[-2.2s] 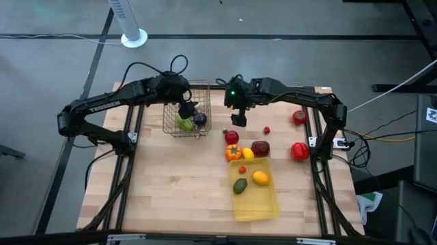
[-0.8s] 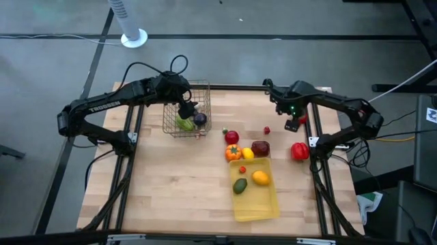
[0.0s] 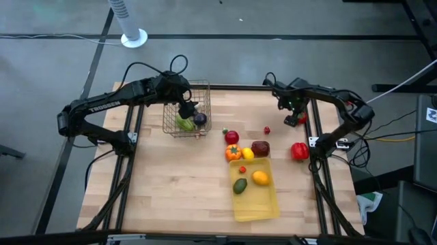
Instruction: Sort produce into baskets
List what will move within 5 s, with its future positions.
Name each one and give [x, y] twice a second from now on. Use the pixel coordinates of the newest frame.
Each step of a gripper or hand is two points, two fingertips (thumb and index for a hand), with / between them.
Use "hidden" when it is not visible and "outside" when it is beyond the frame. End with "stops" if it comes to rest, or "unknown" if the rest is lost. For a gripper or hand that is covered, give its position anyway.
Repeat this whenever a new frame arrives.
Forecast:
red tomato: [299, 118] [299, 118] [299, 118] [299, 120] [290, 125] [279, 132] [263, 151] [254, 165] [250, 169] [247, 169] [245, 171]
small orange-red fruit: [242, 169] [242, 169] [242, 169] [242, 169] [242, 169] [242, 169] [242, 169] [242, 169] [240, 168] [235, 167] [234, 167]
robot's left gripper: [189, 89]/[198, 103] [189, 89]/[198, 103] [189, 89]/[198, 103] [189, 89]/[198, 103] [189, 89]/[198, 103] [190, 87]/[199, 101] [191, 86]/[200, 100] [193, 89]/[201, 103] [199, 99]/[205, 116] [209, 122]/[215, 138] [212, 140]/[221, 153]
robot's right gripper: [297, 121]/[303, 109] [298, 123]/[303, 111] [299, 123]/[303, 112] [296, 126]/[301, 116] [287, 129]/[294, 122] [276, 135]/[283, 128] [261, 159]/[264, 149] [255, 173]/[256, 161] [252, 174]/[254, 162] [252, 177]/[255, 160] [248, 174]/[251, 159]

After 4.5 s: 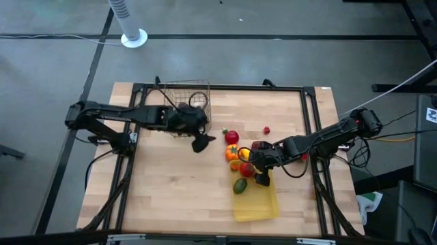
robot's left gripper: [209, 122]/[215, 138] [212, 140]/[221, 153] [213, 143]/[221, 156] stops
robot's right gripper: [252, 177]/[255, 160] [248, 174]/[251, 159] [235, 159]/[240, 145] [233, 153]/[239, 141] [231, 151]/[238, 140] [230, 149]/[239, 140] [231, 149]/[239, 139] [228, 152]/[236, 142] [230, 154]/[238, 143] stops

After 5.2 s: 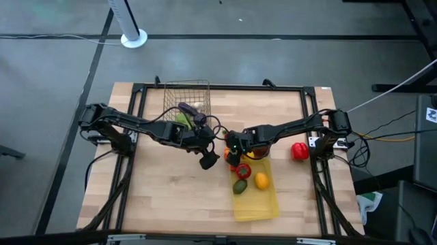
orange ribbed tomato: [231, 153] [231, 153] [227, 153] [226, 154] [234, 169] hidden hidden hidden hidden [259, 198] [248, 201]
robot's left gripper: [212, 143]/[219, 157] [212, 143]/[219, 157] [203, 139]/[210, 154] [196, 135]/[203, 150] [196, 135]/[203, 150] [197, 135]/[204, 150] [197, 137]/[203, 152] [198, 137]/[203, 153] [201, 136]/[206, 153] [203, 138]/[207, 155] [206, 139]/[211, 156]
robot's right gripper: [229, 157]/[236, 146] [228, 156]/[234, 147] [226, 156]/[232, 147] [224, 155]/[229, 145] [231, 169]/[234, 158] [250, 193]/[251, 179] [255, 202]/[255, 188] [255, 203]/[255, 186] [255, 205]/[255, 184] [265, 187]/[267, 167] [281, 157]/[293, 142]

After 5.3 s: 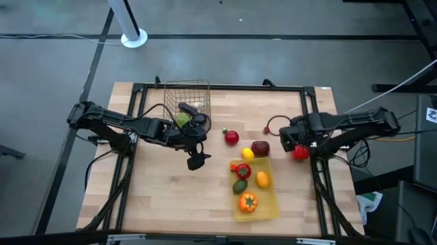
red bell pepper: [300, 151] [300, 151] [300, 151] [301, 151] [302, 151] hidden hidden hidden [205, 114] [201, 113] [199, 113]
red and black power station: hidden hidden hidden hidden [22, 27] [45, 41] [68, 54] [88, 65] [96, 63] [100, 62] [100, 62]
hand on the left: outside outside outside outside outside outside outside [83, 66]/[78, 70] [80, 63]/[75, 67] [57, 64]/[51, 68] outside
robot's left gripper: [206, 139]/[211, 156] [206, 138]/[210, 156] [206, 138]/[210, 156] [207, 138]/[210, 156] [207, 138]/[210, 156] [207, 138]/[210, 156] [205, 137]/[209, 155] [200, 131]/[204, 149] [196, 126]/[198, 144] stops
robot's right gripper: [291, 146]/[309, 140] [293, 150]/[310, 146] [290, 152]/[307, 149] [292, 154]/[309, 150] [294, 154]/[310, 150] [291, 153]/[304, 149] [278, 143]/[291, 137] [251, 127]/[264, 121] [213, 118]/[223, 109] [196, 118]/[205, 108] [196, 119]/[206, 109]

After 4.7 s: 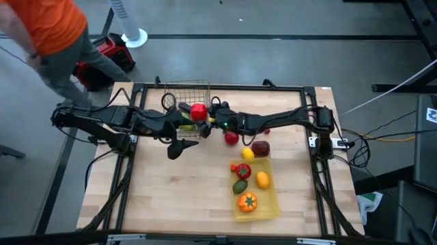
red bell pepper: [199, 112] [199, 114] [190, 124] stops
hand on the right: outside [61, 48]/[72, 53] [63, 59]/[73, 64] [50, 48]/[60, 54] [52, 46]/[63, 51] [54, 44]/[64, 49] outside outside outside outside outside
robot's left gripper: [195, 124]/[198, 142] [195, 124]/[198, 142] [195, 124]/[198, 143] [195, 124]/[198, 143] [195, 124]/[198, 143] [195, 124]/[198, 143] [195, 124]/[198, 143] [194, 124]/[197, 143] [196, 126]/[199, 145] [202, 131]/[205, 150] [202, 135]/[204, 154]
robot's right gripper: [196, 118]/[206, 109] [196, 120]/[207, 108] [196, 120]/[207, 108] [222, 118]/[231, 102] [228, 134]/[234, 118] [228, 142]/[233, 127] [230, 141]/[235, 126] [231, 144]/[235, 130] [233, 143]/[236, 131] [242, 152]/[243, 138] [258, 172]/[256, 157]

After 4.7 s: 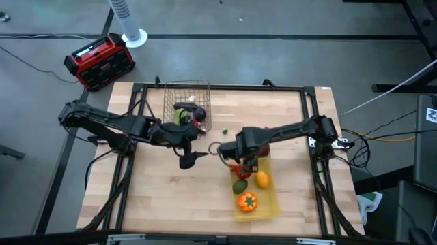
robot's left gripper: [206, 134]/[208, 153] [200, 134]/[202, 153] [188, 130]/[188, 149] [179, 127]/[179, 146] [169, 123]/[168, 143] [160, 121]/[160, 141] [170, 127]/[169, 146] stops
robot's right gripper: [250, 158]/[250, 144] [259, 180]/[256, 165] [257, 188]/[254, 173] [257, 189]/[254, 174] [258, 192]/[254, 173] [251, 179]/[249, 160] [237, 148]/[237, 131] [224, 129]/[227, 115] [222, 130]/[227, 118] [223, 131]/[227, 121] [224, 133]/[228, 123]

